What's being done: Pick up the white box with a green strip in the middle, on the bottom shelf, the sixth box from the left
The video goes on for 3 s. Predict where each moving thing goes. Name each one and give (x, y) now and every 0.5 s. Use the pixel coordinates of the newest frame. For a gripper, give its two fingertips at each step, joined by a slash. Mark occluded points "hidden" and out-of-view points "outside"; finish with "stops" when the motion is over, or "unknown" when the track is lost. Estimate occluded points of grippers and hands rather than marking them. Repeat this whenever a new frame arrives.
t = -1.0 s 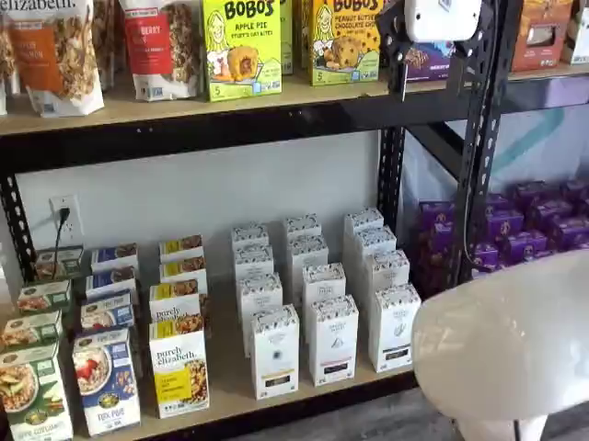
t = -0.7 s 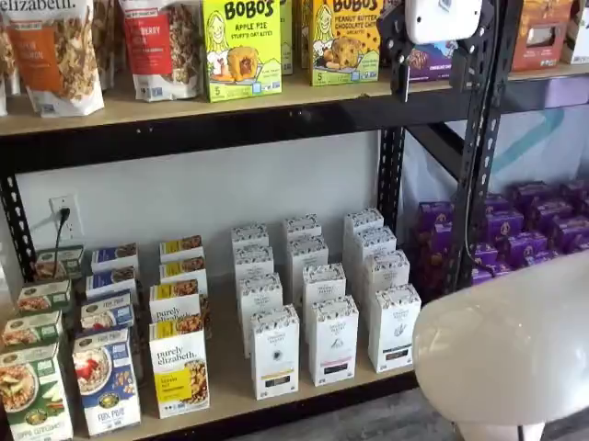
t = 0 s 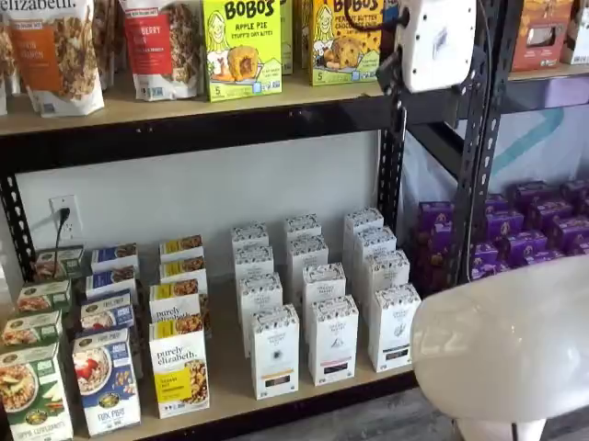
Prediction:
white robot gripper with black fingers: (401, 140)/(455, 130) (393, 209)/(438, 198) (387, 246)/(431, 239) (380, 264)/(421, 257) (373, 281)/(414, 275) (373, 295)/(413, 288) (375, 300)/(414, 294)

